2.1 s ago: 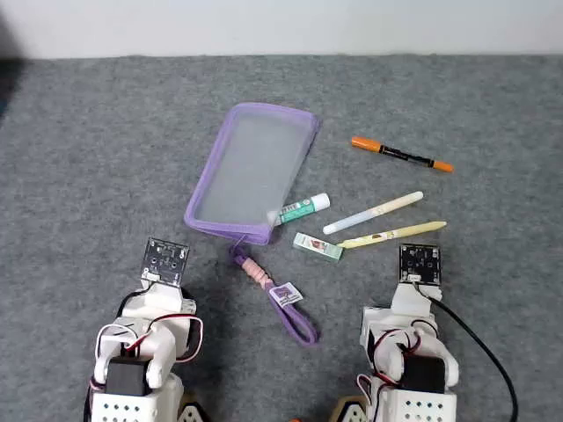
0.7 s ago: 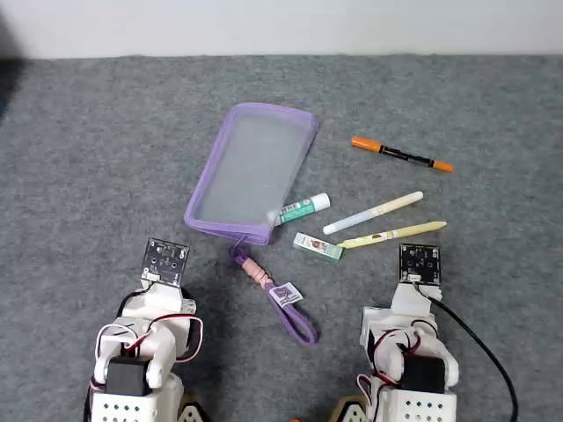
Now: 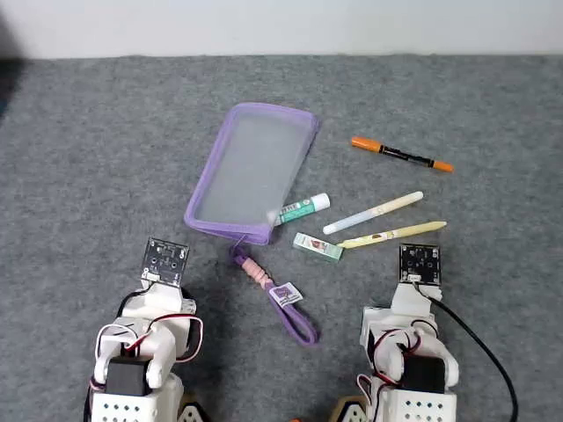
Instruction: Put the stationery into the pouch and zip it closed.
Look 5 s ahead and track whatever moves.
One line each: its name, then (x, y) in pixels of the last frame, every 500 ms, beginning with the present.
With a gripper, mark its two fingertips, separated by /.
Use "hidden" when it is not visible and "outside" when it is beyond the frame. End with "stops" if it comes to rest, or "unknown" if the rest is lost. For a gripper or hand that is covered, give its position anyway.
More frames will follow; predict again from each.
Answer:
purple mesh zipper pouch: (252, 173) (252, 173) (252, 173) (252, 173) (252, 173) (252, 173) (251, 172) (233, 167) (204, 161) (207, 158) (232, 158)
right gripper: (379, 306)/(385, 306) (379, 306)/(385, 306) (375, 263)/(382, 263) (323, 248)/(331, 244) (272, 258)/(287, 247) (250, 269)/(265, 258) (250, 258)/(259, 251) (234, 214)/(242, 208) (209, 155)/(217, 149) (215, 132)/(223, 126) (242, 133)/(249, 127)

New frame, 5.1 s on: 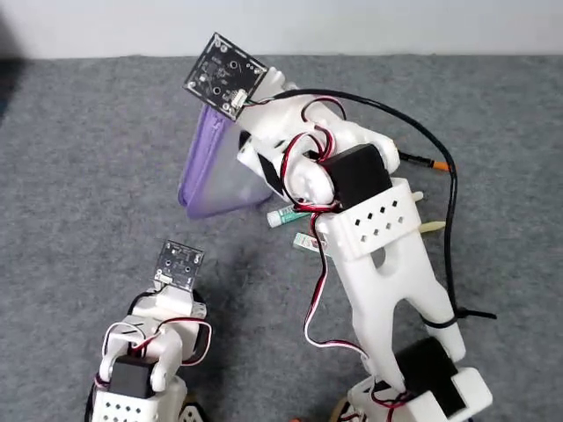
purple mesh zipper pouch: (238, 158) (228, 174) (216, 192) (224, 189) (232, 186) (235, 166) (258, 155) (261, 174) (238, 207) (224, 229) (224, 234)
left gripper: (190, 288)/(195, 290) (148, 286)/(154, 287) (95, 284)/(100, 283) (133, 265)/(139, 264) (171, 246)/(177, 245) (170, 236)/(176, 236) (130, 231)/(135, 231) (110, 236)/(128, 234) (98, 247)/(136, 242) (97, 254)/(147, 249) (111, 255)/(159, 254)
right gripper: (247, 134)/(254, 127) (222, 170)/(228, 163) (189, 208)/(193, 200) (200, 204)/(204, 196) (211, 199)/(215, 191) (236, 148)/(242, 141) (258, 112)/(265, 106) (253, 142)/(259, 136) (233, 195)/(237, 187) (221, 229)/(225, 221) (222, 236)/(226, 228)

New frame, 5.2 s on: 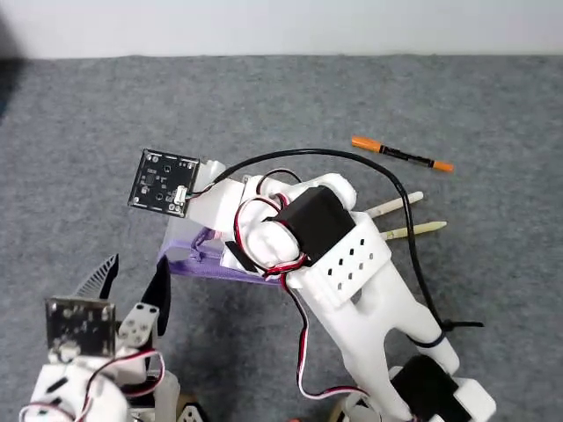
purple mesh zipper pouch: (224, 236) (220, 230) (202, 215) (192, 220) (182, 225) (173, 229) (174, 226) (174, 225) (170, 224) (170, 213) (181, 195)
green boxed eraser: hidden hidden hidden hidden hidden (318, 247) (318, 247) (318, 247) (320, 244) (319, 236) (282, 194)
left gripper: (117, 255)/(165, 256) (132, 238)/(167, 245) (134, 233)/(141, 234) (123, 241)/(130, 241) (113, 249)/(119, 249) (105, 255)/(111, 255) (105, 257)/(112, 256) (106, 257)/(112, 256) (102, 252)/(108, 251) (111, 231)/(117, 229) (136, 203)/(143, 203)
right gripper: (223, 239)/(226, 231) (223, 239)/(226, 231) (253, 235)/(258, 227) (286, 234)/(298, 223) (319, 233)/(338, 219) (339, 235)/(364, 217) (308, 247)/(334, 227) (307, 251)/(325, 235) (312, 249)/(323, 236) (308, 238)/(321, 227) (271, 195)/(290, 186)

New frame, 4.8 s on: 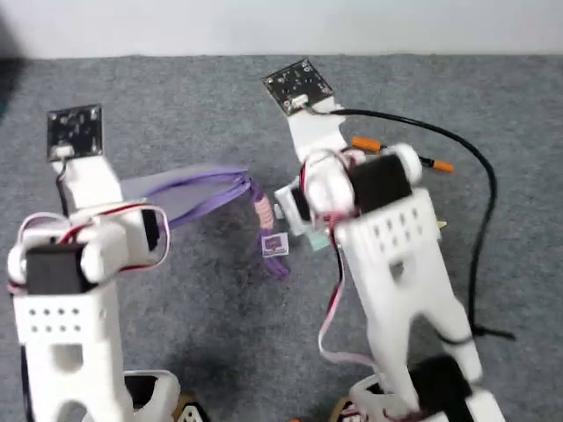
purple mesh zipper pouch: (180, 199) (183, 190) (184, 188) (187, 185) (190, 185) (191, 184) (187, 180) (175, 182) (163, 184) (155, 186) (155, 186)
green boxed eraser: (312, 230) (236, 141) (190, 129) (177, 142) (180, 155) (182, 158) hidden hidden hidden hidden hidden
left gripper: (134, 208)/(141, 207) (139, 195)/(146, 195) (138, 191)/(145, 191) (138, 187)/(145, 187) (138, 187)/(145, 187) (139, 188)/(146, 188) (134, 186)/(141, 185) (117, 186)/(124, 185) (102, 188)/(108, 186) (91, 191)/(97, 188) (91, 191)/(97, 188)
right gripper: (303, 229)/(318, 220) (223, 144)/(249, 136) (176, 132)/(200, 119) (164, 145)/(186, 132) (168, 159)/(190, 146) (173, 161)/(196, 147) (201, 157)/(228, 142) (300, 178)/(315, 174) (346, 213)/(364, 209) (354, 225)/(379, 220) (357, 211)/(388, 207)

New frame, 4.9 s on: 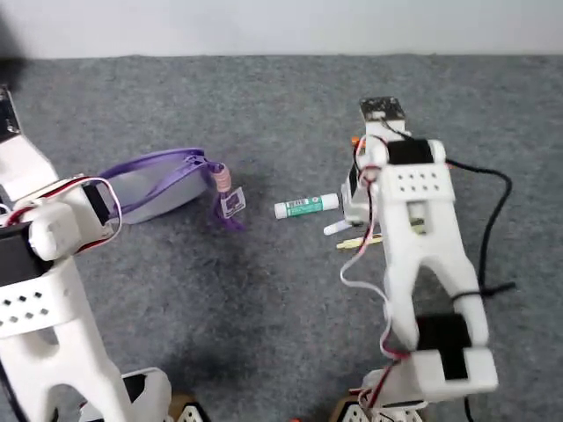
blue and cream pen: (373, 213) (373, 213) (372, 211) (366, 206) (355, 199) (340, 189) (318, 177) (208, 123) (177, 125) (130, 154) (150, 186)
right gripper: (357, 213)/(387, 208) (355, 203)/(392, 204) (366, 201)/(399, 208) (364, 197)/(390, 204) (355, 189)/(372, 192) (338, 175)/(353, 177) (311, 155)/(330, 154) (195, 108)/(221, 103) (164, 118)/(187, 106) (112, 146)/(132, 130) (135, 183)/(148, 168)

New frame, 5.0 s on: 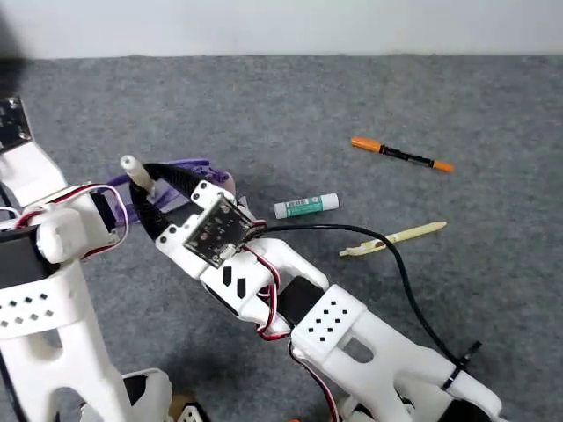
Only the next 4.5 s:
purple mesh zipper pouch: (158, 191) (158, 191) (158, 191) (158, 191) (158, 191) (160, 190) (166, 187) (166, 182) stops
yellow click pen: (392, 239) (392, 239) (392, 239) (392, 239) (392, 241) (383, 245) (339, 234) (310, 220) (254, 179) (191, 135)
left gripper: (97, 197)/(103, 194) (97, 197)/(103, 194) (97, 197)/(103, 194) (97, 197)/(103, 194) (97, 197)/(103, 194) (99, 196)/(105, 193) (108, 190)/(114, 188) (109, 178)/(115, 175) (107, 171)/(114, 169) (107, 171)/(114, 169)
right gripper: (135, 183)/(148, 168) (227, 196)/(245, 192) (319, 209)/(343, 216) (395, 220)/(422, 237) (404, 226)/(424, 241) (397, 223)/(408, 232) (347, 198)/(363, 204) (312, 181)/(333, 183) (249, 152)/(272, 148) (179, 118)/(200, 109)

